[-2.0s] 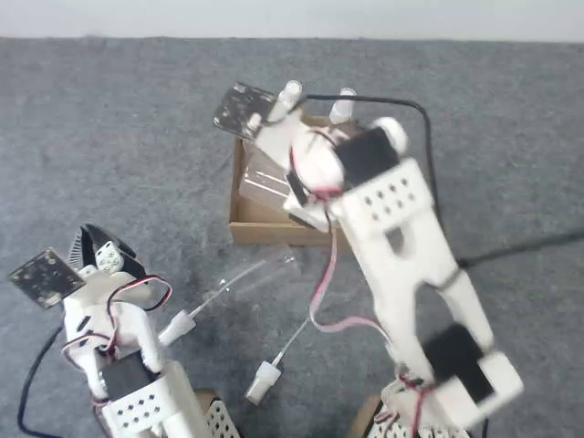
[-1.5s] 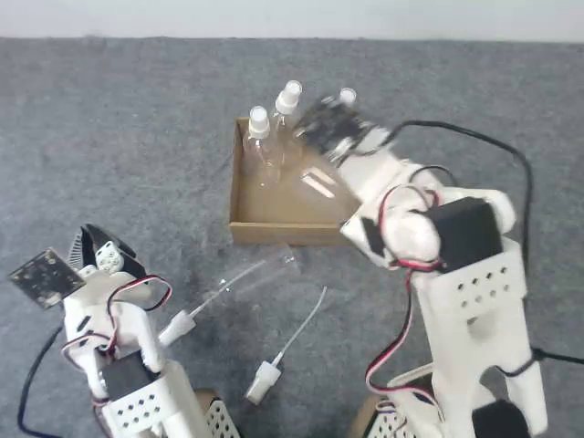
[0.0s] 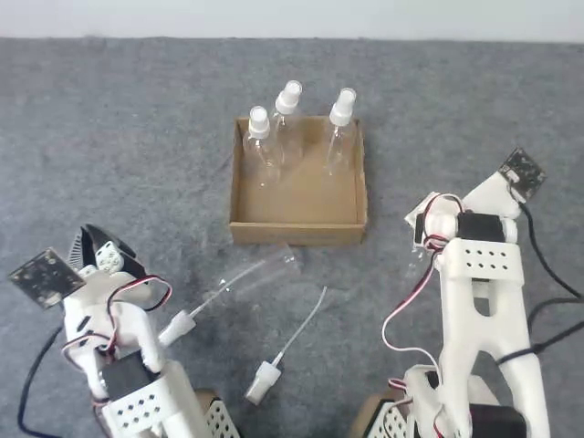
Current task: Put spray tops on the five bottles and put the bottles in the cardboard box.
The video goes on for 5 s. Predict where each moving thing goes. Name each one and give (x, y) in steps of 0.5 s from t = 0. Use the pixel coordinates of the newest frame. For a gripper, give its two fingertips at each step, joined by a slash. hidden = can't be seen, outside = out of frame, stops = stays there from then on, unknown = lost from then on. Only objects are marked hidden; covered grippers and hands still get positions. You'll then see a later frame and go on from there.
clear plastic bottle: (426, 234) (412, 247) (410, 250) (410, 250) (410, 250) (415, 246) (427, 244) (439, 252) (446, 256) stops
right gripper: (416, 222)/(443, 239) (416, 219)/(448, 231) (419, 231)/(451, 218) (429, 245)/(444, 212) (433, 252)/(429, 209) (427, 268)/(415, 224) (423, 279)/(406, 237) (423, 283)/(402, 240) (427, 291)/(415, 253) (424, 286)/(427, 241) (432, 279)/(431, 226)

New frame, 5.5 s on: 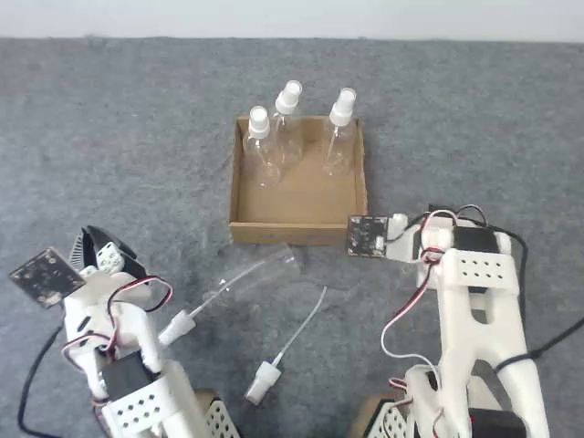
clear plastic bottle: (447, 257) (446, 257) (445, 257) (439, 257) (427, 263) (422, 254) (420, 244) (426, 243) (432, 243) stops
left gripper: (82, 229)/(88, 225) (82, 229)/(88, 225) (82, 229)/(88, 225) (82, 229)/(88, 225) (82, 229)/(88, 225) (83, 228)/(88, 224) (94, 222)/(100, 219) (148, 225)/(154, 225) (182, 228)/(188, 230) (192, 236)/(199, 240) (181, 270)/(197, 281)
right gripper: (441, 272)/(434, 212) (440, 273)/(437, 220) (440, 274)/(440, 229) (431, 273)/(447, 239) (416, 277)/(436, 246) (404, 263)/(437, 244) (398, 240)/(439, 235) (405, 229)/(447, 235) (413, 224)/(454, 236) (418, 222)/(458, 236) (418, 222)/(458, 236)

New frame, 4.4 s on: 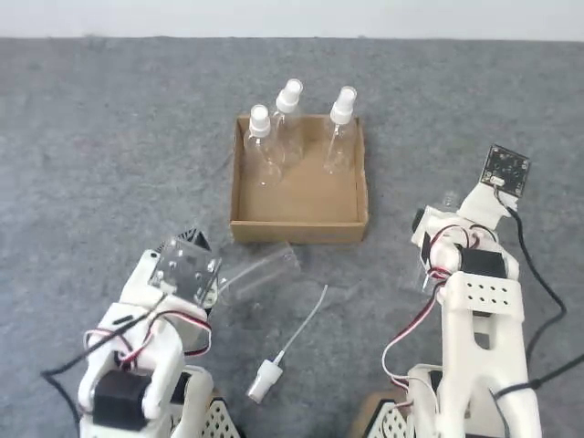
white spray top with tube: (203, 307) (203, 307) (203, 307) (203, 306) (197, 293) stops
left gripper: (194, 229)/(200, 232) (183, 263)/(197, 272) (172, 297)/(194, 313) (170, 318)/(193, 339) (146, 302)/(164, 323) (128, 293)/(151, 296) (130, 293)/(154, 278) (156, 301)/(179, 275) (166, 304)/(190, 276) (171, 305)/(194, 281) (168, 299)/(190, 277)

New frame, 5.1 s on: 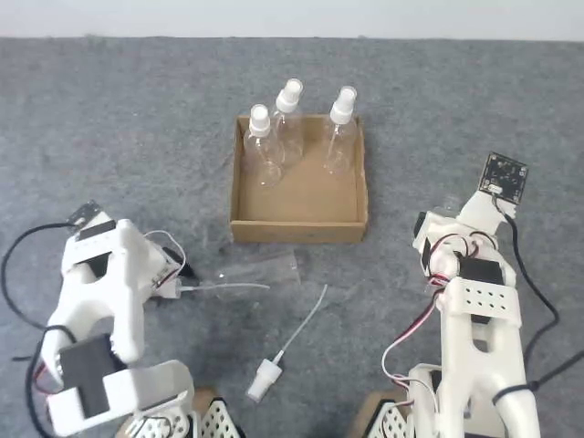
clear plastic bottle: (438, 247) (438, 247) (438, 247) (438, 247) (438, 247) (434, 238) (428, 217) (397, 219) (350, 237) (303, 255) (283, 264)
white spray top with tube: (195, 288) (175, 300) (163, 265) (150, 240) (148, 216) (157, 205) (141, 192) (134, 189) (133, 193) (131, 197) (146, 201)
clear plastic bottle: (258, 275) (224, 361) (237, 353) stops
white spray top with tube: (282, 353) (305, 422) stops
left gripper: (168, 298)/(190, 276) (146, 285)/(162, 268) (130, 248)/(146, 232) (115, 222)/(131, 206) (107, 190)/(126, 172) (114, 174)/(134, 156) (96, 162)/(114, 141) (85, 159)/(101, 139) (78, 162)/(92, 144) (70, 165)/(83, 150) (91, 165)/(104, 152)
right gripper: (421, 225)/(462, 238) (421, 225)/(462, 238) (421, 225)/(462, 238) (421, 225)/(462, 238) (420, 225)/(461, 237) (415, 216)/(458, 226) (402, 193)/(452, 199) (367, 200)/(416, 197) (317, 227)/(360, 211) (266, 253)/(304, 226) (245, 264)/(280, 232)

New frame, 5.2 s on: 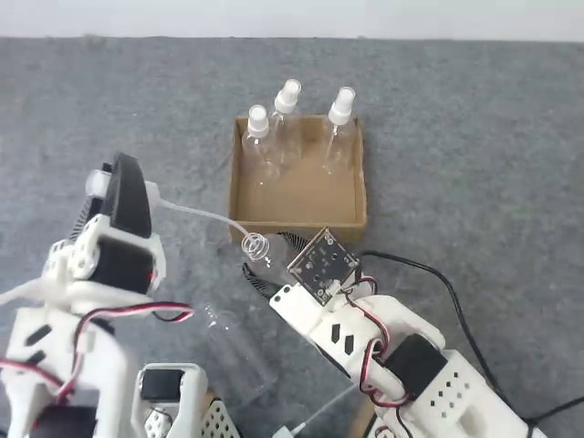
clear plastic bottle: (282, 266) (282, 266) (282, 266) (280, 267) (280, 268) (283, 268) (292, 266) (300, 265) (304, 265) stops
white spray top with tube: (157, 203) (212, 221) (236, 232) (247, 242) (255, 252) (260, 253) (268, 249) (276, 245) (290, 252) (297, 258) (294, 261)
left gripper: (107, 164)/(120, 152) (178, 174)/(193, 167) (210, 184)/(226, 180) (222, 191)/(248, 191) (227, 194)/(264, 195) (219, 186)/(250, 186) (211, 180)/(238, 178) (203, 174)/(225, 169) (241, 197)/(262, 199) (241, 213)/(261, 217) (183, 218)/(203, 216)
right gripper: (244, 264)/(278, 233) (244, 264)/(278, 233) (244, 264)/(278, 233) (243, 267)/(277, 236) (245, 269)/(279, 238) (249, 269)/(283, 239) (256, 264)/(291, 235) (263, 259)/(298, 231) (266, 262)/(298, 230) (269, 264)/(299, 232) (269, 266)/(299, 237)

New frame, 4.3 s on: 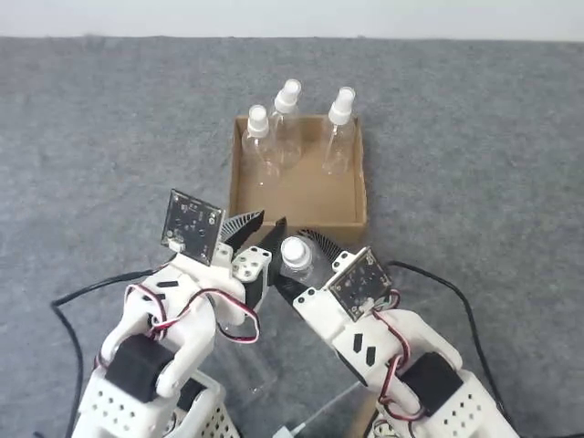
clear plastic bottle: (306, 265) (305, 268) (305, 271) (303, 270) (297, 252) (279, 215) (259, 183) (255, 178) (253, 192) (252, 193) (253, 196)
white spray top with tube: (298, 256) (295, 260) (292, 263) (292, 261) (289, 243) (280, 212) (254, 173) (246, 163) (245, 175) (245, 177) (247, 180)
left gripper: (264, 211)/(285, 217) (206, 216)/(227, 216) (149, 221)/(168, 216) (118, 226)/(136, 217) (112, 227)/(130, 219) stops
right gripper: (268, 264)/(298, 230) (269, 266)/(299, 235) (270, 268)/(299, 241) (270, 266)/(299, 240) (262, 243)/(292, 216) (245, 208)/(278, 178) (221, 172)/(254, 145) (223, 163)/(252, 141) (224, 178)/(255, 160) (224, 182)/(259, 164) (226, 188)/(264, 167)

